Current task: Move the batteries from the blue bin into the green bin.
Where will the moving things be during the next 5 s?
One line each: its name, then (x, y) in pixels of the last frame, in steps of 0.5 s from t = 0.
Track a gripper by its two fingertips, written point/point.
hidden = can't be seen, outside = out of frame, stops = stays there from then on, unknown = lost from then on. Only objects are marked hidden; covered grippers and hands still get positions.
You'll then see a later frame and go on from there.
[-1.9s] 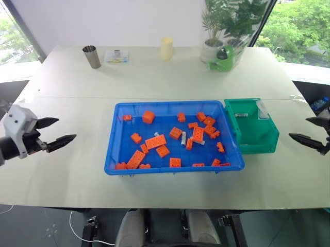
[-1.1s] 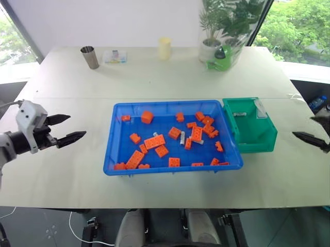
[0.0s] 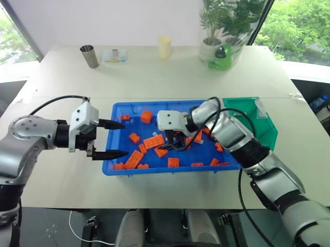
gray battery: (158, 138) hidden hidden hidden (156, 137) (156, 136) (216, 103) (233, 123) hidden hidden hidden
long orange brick: (155, 142) (155, 142) (149, 141) (129, 142) stops
left gripper: (126, 127)/(129, 153) (128, 128)/(131, 154) (130, 122)/(133, 149) (130, 122)/(133, 149) (136, 121)/(138, 147) (138, 121)/(139, 147) (137, 121)/(142, 144) (139, 119)/(144, 142) (142, 118)/(147, 141) stops
right gripper: (156, 125)/(157, 148) (151, 132)/(150, 153) (148, 135)/(152, 151) (131, 135)/(135, 149) (161, 127)/(157, 140) (157, 132)/(158, 140) (216, 100)/(212, 105) (234, 106)/(227, 115) (211, 115)/(203, 131) (189, 124)/(182, 143) (186, 129)/(180, 148)

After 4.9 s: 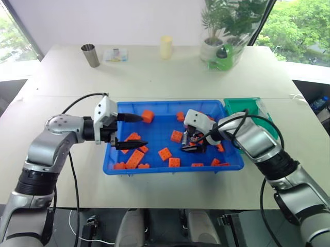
gray battery: (185, 138) (185, 136) (228, 134) hidden hidden (245, 131) hidden hidden hidden hidden (245, 131)
gray battery: hidden hidden (197, 140) (197, 140) (197, 140) (197, 140) (197, 140) (197, 140) (197, 140) (222, 124) (246, 107)
long orange brick: (199, 135) (201, 134) (201, 134) (201, 134) (201, 134) (199, 134) (188, 133) (173, 132) (161, 132) stops
left gripper: (144, 119)/(148, 143) (144, 117)/(150, 141) (148, 116)/(152, 140) (149, 117)/(153, 140) (149, 117)/(154, 140) (150, 117)/(155, 140) (150, 116)/(154, 139) (149, 115)/(154, 138) (148, 115)/(153, 138) (146, 115)/(151, 138) (144, 116)/(149, 138)
right gripper: (186, 129)/(180, 149) (186, 129)/(180, 143) (240, 117)/(225, 129) (237, 110)/(219, 120) (212, 116)/(196, 130) (205, 122)/(193, 139) (206, 125)/(197, 140) (209, 129)/(202, 141) (210, 134)/(204, 144) (229, 119)/(224, 127) (248, 104)/(243, 109)

